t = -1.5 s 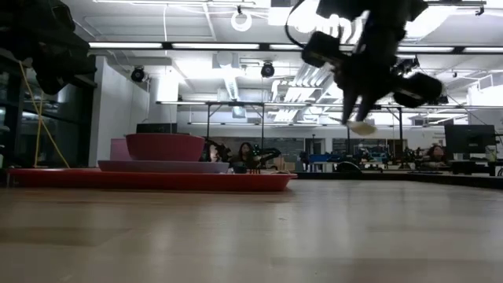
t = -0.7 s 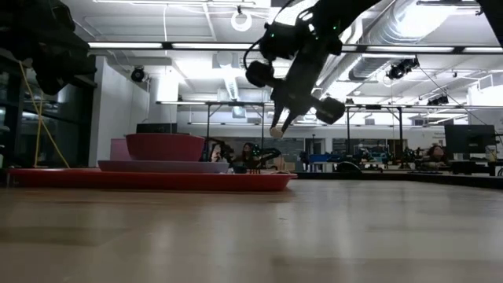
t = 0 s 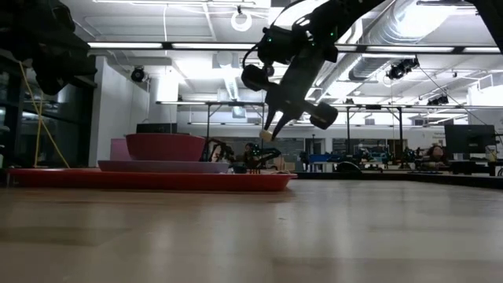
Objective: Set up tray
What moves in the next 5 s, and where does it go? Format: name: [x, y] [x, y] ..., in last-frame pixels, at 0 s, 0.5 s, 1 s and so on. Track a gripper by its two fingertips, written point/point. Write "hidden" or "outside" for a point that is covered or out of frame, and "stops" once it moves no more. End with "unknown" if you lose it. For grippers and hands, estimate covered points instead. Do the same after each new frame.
small beige piece: [266, 136] [266, 142] [266, 148] [268, 171] [270, 175] hidden hidden hidden hidden hidden hidden
robot's left gripper: [92, 66]/[84, 41] [92, 67]/[84, 42] [91, 69]/[83, 45] [91, 69]/[83, 44] [90, 69]/[83, 44] [90, 69]/[83, 44] [90, 69]/[83, 44] [90, 69]/[83, 44] [90, 69]/[83, 44] [89, 50]/[81, 22] [89, 42]/[80, 13]
robot's right gripper: [264, 135]/[265, 135] [260, 133]/[261, 133] [264, 145]/[265, 145] [265, 167]/[266, 167] [266, 173]/[268, 174] [269, 174]/[272, 175] [264, 172]/[269, 175] [264, 171]/[270, 174] [264, 158]/[267, 160] [273, 115]/[273, 115] [289, 49]/[290, 49]

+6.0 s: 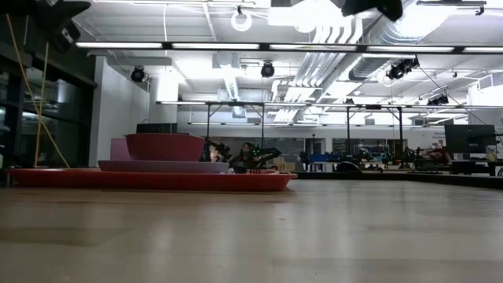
robot's left gripper: outside outside [101, 17]/outside [102, 37]/[80, 12] [103, 25]/outside [111, 52]/[89, 30] stops
robot's right gripper: [339, 15]/[339, 15] [354, 49]/[354, 50] [373, 61]/[372, 62] [380, 62]/[380, 63] [389, 61]/[389, 62] [388, 75]/[388, 75] stops

